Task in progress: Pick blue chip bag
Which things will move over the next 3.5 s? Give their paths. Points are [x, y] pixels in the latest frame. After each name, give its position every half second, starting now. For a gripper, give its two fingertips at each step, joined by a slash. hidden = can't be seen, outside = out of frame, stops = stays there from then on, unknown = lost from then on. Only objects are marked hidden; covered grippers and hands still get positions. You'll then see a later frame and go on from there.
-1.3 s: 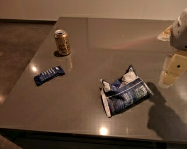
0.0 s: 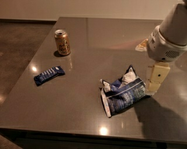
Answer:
blue chip bag: [124, 92] [124, 92] [124, 92] [124, 92] [123, 90] [122, 85] [121, 78] [118, 66]
robot gripper: [136, 49]/[149, 94] [125, 58]/[143, 100] [120, 66]/[138, 102] [118, 73]/[132, 100] [119, 77]/[129, 95] [120, 73]/[127, 88] [119, 65]/[125, 80] [118, 54]/[124, 70]

